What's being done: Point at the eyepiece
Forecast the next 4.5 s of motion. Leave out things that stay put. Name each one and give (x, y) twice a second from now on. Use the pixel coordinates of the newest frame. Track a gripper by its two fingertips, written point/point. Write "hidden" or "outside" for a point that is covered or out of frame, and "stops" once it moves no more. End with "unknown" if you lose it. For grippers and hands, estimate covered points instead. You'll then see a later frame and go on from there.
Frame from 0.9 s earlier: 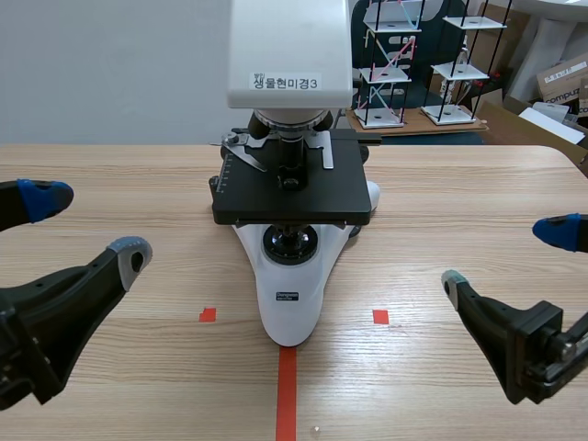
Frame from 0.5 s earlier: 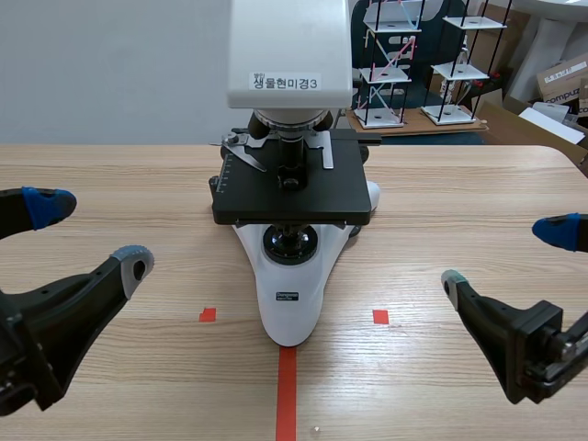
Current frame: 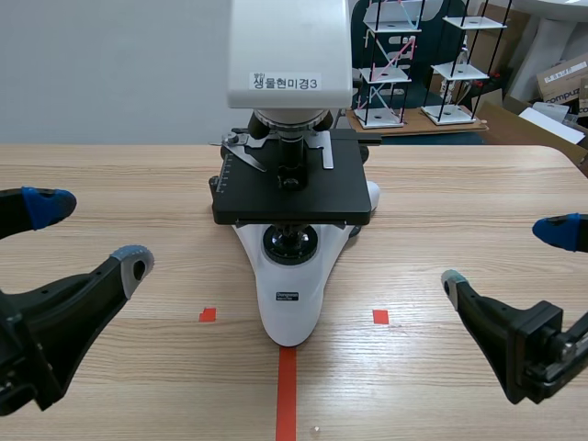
right gripper: (537, 230)/(448, 277) (544, 178)/(529, 181) outside outside outside outside outside outside outside outside

